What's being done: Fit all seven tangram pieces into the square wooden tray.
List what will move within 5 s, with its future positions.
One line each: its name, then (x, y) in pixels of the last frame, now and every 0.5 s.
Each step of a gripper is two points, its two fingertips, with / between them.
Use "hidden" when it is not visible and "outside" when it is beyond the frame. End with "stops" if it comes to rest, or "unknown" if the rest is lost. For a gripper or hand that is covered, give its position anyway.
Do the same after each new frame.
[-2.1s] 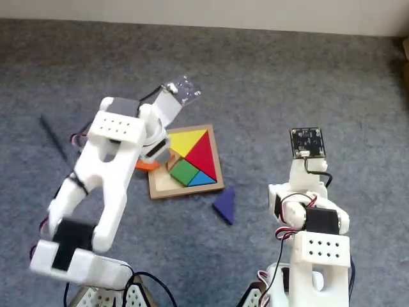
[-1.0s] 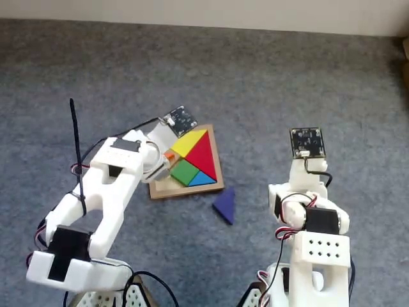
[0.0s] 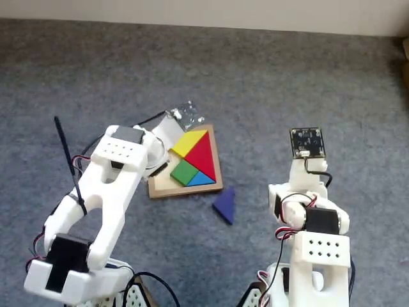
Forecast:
orange parallelogram piece: hidden hidden (148, 152) (152, 145) (160, 147) (160, 157) (160, 165) (167, 169) (163, 168) (160, 167) (172, 175)
left gripper: (143, 162)/(148, 168) (138, 153)/(145, 156) (144, 148)/(152, 148) (147, 140)/(156, 140) (156, 143)/(164, 142) (156, 153)/(164, 153) (156, 160)/(164, 161) (163, 164)/(171, 166) (161, 163)/(168, 165) (158, 162)/(165, 165) (170, 168)/(177, 171)

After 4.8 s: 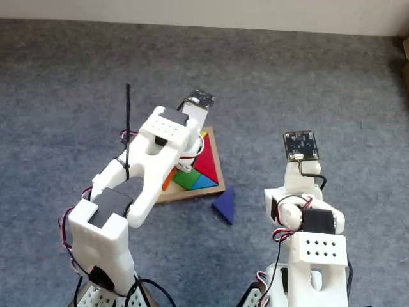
orange parallelogram piece: (171, 175) (173, 175) (175, 175) (174, 172) (173, 169) (173, 169) (173, 169) (172, 171) (168, 176) (165, 181) (163, 183)
left gripper: (170, 169)/(177, 173) (170, 168)/(178, 169) (171, 167)/(179, 166) (165, 162)/(177, 163) (160, 158)/(175, 160) (161, 156)/(175, 160) (162, 154)/(175, 160) (163, 156)/(175, 163) (165, 163)/(176, 170) (167, 171)/(177, 178) (163, 171)/(172, 177)

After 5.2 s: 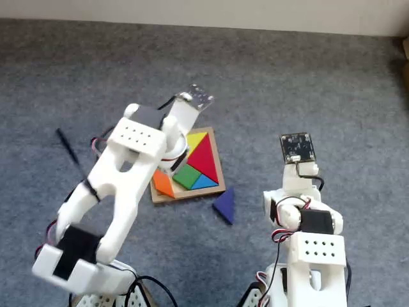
orange parallelogram piece: (163, 183) (163, 183) (164, 181) (164, 178) (163, 174) (163, 171) (162, 168) (162, 164) stops
left gripper: (160, 169)/(169, 175) (155, 180)/(162, 185) (155, 185)/(162, 189) (154, 183)/(161, 187) (153, 181)/(159, 185) (148, 181)/(155, 184) (130, 185)/(137, 187) (112, 190)/(120, 191) (96, 195)/(104, 195) (93, 199)/(101, 199) (93, 199)/(101, 199)
right gripper: (282, 218)/(290, 217) (282, 218)/(290, 217) (282, 218)/(290, 217) (282, 218)/(290, 218) (282, 219)/(290, 218) (279, 218)/(287, 218) (260, 217)/(269, 215) (241, 215)/(252, 213) (224, 213)/(238, 210) (216, 210)/(235, 206) (212, 208)/(233, 204)

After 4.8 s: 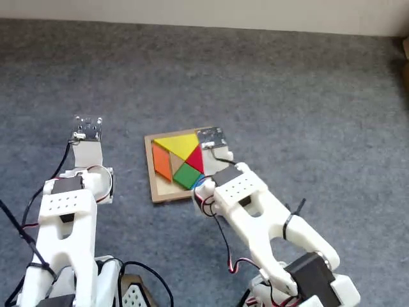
purple triangle piece: hidden (224, 207) (224, 207) (223, 210) (224, 212) hidden hidden hidden (223, 216) hidden hidden
left gripper: (93, 199)/(101, 199) (93, 199)/(101, 199) (93, 199)/(101, 199) (94, 200)/(101, 200) (94, 200)/(102, 200) (94, 200)/(102, 200) (94, 200)/(102, 200) (94, 200)/(101, 200) (91, 201)/(99, 200) (86, 201)/(94, 201) (82, 202)/(90, 201)
right gripper: (212, 209)/(233, 204) (213, 208)/(233, 204) (213, 206)/(233, 203) (213, 206)/(230, 204) (211, 211)/(228, 207) (207, 215)/(226, 209) (208, 215)/(226, 210) (210, 216)/(226, 211) (204, 211)/(216, 205) (182, 197)/(193, 189) (162, 185)/(172, 175)

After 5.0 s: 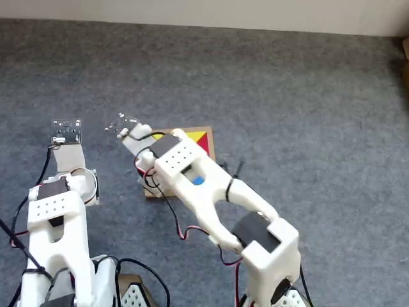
left gripper: (82, 202)/(90, 201) (82, 202)/(90, 201) (82, 202)/(90, 201) (82, 202)/(90, 201) (82, 202)/(90, 201) (84, 203)/(92, 202) (89, 209)/(96, 209) (96, 220)/(103, 221) (103, 227)/(111, 229) (111, 234)/(119, 237) (113, 243)/(121, 245)
right gripper: (162, 185)/(172, 175) (157, 184)/(166, 174) (157, 185)/(166, 175) (156, 184)/(167, 174) (162, 182)/(171, 174) (188, 182)/(198, 176) (239, 202)/(248, 198) (269, 223)/(277, 220) (271, 231)/(279, 229) (272, 239)/(280, 238) (272, 244)/(279, 243)

